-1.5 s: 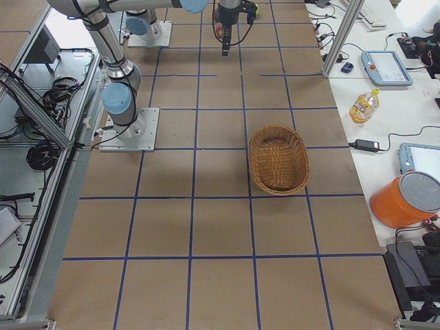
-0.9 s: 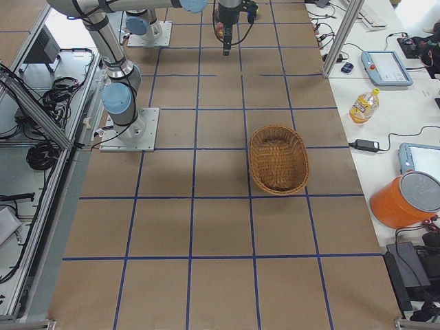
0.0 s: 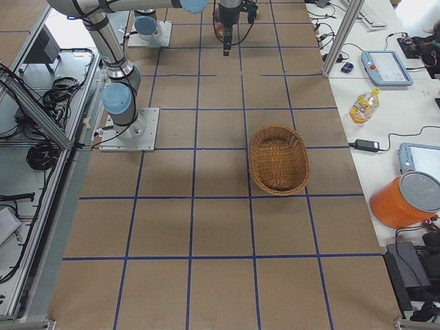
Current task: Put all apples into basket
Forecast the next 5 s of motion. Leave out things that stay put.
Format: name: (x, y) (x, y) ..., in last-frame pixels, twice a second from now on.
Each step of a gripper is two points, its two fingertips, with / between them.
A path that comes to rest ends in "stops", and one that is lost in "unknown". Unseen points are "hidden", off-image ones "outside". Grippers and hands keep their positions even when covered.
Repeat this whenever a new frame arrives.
red-yellow apple: (220, 30) (220, 30) (220, 30) (220, 30) hidden hidden hidden (228, 71) (230, 74) stops
robot's left gripper: (233, 8)/(232, 16) (229, 19)/(228, 27) (226, 20)/(225, 29) (222, 23)/(222, 31) (225, 24)/(225, 29) (227, 37)/(228, 42) (226, 54)/(227, 60) (229, 65)/(229, 71) (235, 47)/(235, 56) (237, 11)/(235, 21) outside/(230, 7)
robot's right gripper: (226, 41)/(226, 55) (226, 41)/(226, 55) (226, 41)/(226, 55) (227, 41)/(226, 55) (226, 41)/(226, 56) (226, 43)/(225, 57) (225, 46)/(224, 60) (225, 46)/(225, 61) (224, 48)/(223, 63) (230, 53)/(229, 67) (235, 53)/(234, 65)

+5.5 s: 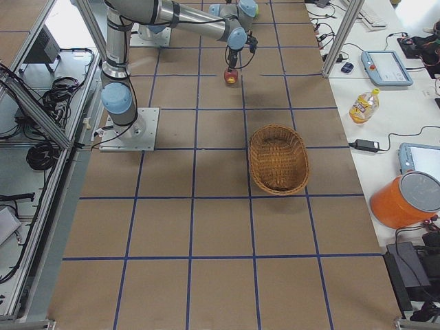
red-yellow apple: (231, 75) (231, 75) (231, 75) (235, 81) (250, 101) (265, 120) (275, 137) (275, 147) (276, 155) stops
dark red apple: hidden hidden hidden (221, 16) (226, 18) (230, 21) (233, 29) (230, 46) (228, 62) (229, 69) (230, 74)
robot's left gripper: (227, 1)/(228, 8) (224, 4)/(226, 11) (222, 8)/(223, 15) (219, 11)/(220, 17) (218, 12)/(219, 18) (226, 7)/(225, 13) (233, 25)/(231, 31) (227, 46)/(227, 53) (225, 60)/(225, 68) (226, 61)/(226, 70) (236, 38)/(236, 46)
robot's right gripper: (229, 60)/(229, 71) (231, 64)/(230, 75) (228, 68)/(228, 79) (231, 67)/(231, 75) (244, 67)/(244, 75) (263, 102)/(264, 112) (274, 130)/(275, 141) (275, 145)/(277, 156) (272, 148)/(274, 160) (269, 130)/(272, 146) (261, 83)/(263, 97)

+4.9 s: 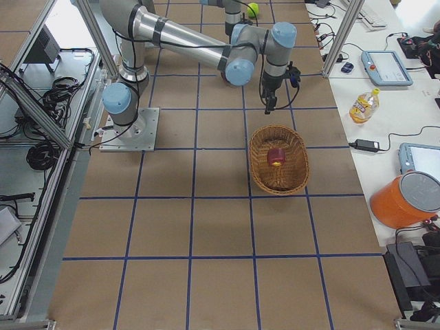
dark red apple: (230, 74) (230, 74) (230, 74) (230, 74) (230, 74) (230, 74) (230, 74) (230, 74) (230, 74) (245, 77) (259, 89)
robot's left gripper: (233, 48)/(233, 56) (242, 13)/(241, 21) (247, 1)/(246, 8) outside/(251, 7) (253, 0)/(253, 8) (253, 5)/(253, 13) (252, 8)/(252, 16) (251, 5)/(251, 11) (246, 7)/(246, 14) (239, 16)/(240, 22) (234, 40)/(235, 47)
robot's right gripper: (263, 95)/(266, 110) (255, 64)/(253, 78) (251, 63)/(243, 73) (248, 66)/(237, 73) (241, 69)/(230, 75) (239, 67)/(227, 74) (235, 69)/(224, 75) (231, 69)/(221, 75) (233, 71)/(223, 76) (244, 69)/(234, 76) (262, 85)/(253, 95)

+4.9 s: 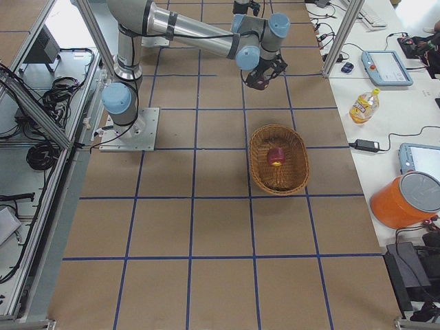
dark red apple: (256, 80) (266, 110) (276, 140) (282, 163) (279, 169) (276, 175) (274, 179) stops
robot's left gripper: (235, 33)/(236, 40) (231, 56)/(234, 65) (230, 64)/(232, 73) (233, 58)/(235, 68) (244, 22)/(246, 31) outside outside outside outside outside outside
robot's right gripper: (258, 78)/(249, 87) (263, 110)/(259, 124) (270, 146)/(270, 161) (274, 160)/(275, 175) (269, 168)/(270, 185) (265, 162)/(265, 180) (266, 106)/(263, 123) (257, 62)/(254, 75) (245, 62)/(243, 74) (237, 61)/(236, 74) (232, 61)/(230, 73)

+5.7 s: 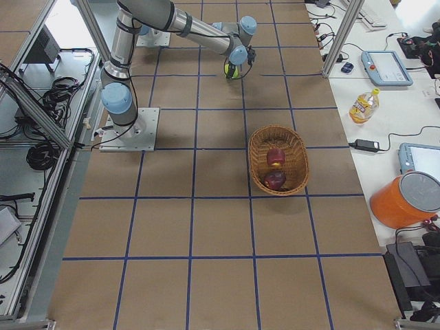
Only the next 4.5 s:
green apple: (232, 71) (240, 68) (248, 65) (267, 84) (271, 105) (268, 124) (266, 143) (265, 145) (265, 143) (265, 141)
robot's right gripper: (229, 65)/(227, 77) (229, 67)/(228, 78) (242, 62)/(241, 73) (264, 75)/(264, 87) (268, 112)/(269, 125) (268, 125)/(269, 139) (266, 127)/(267, 142) (260, 101)/(260, 117) (237, 63)/(232, 78) (225, 52)/(221, 65)

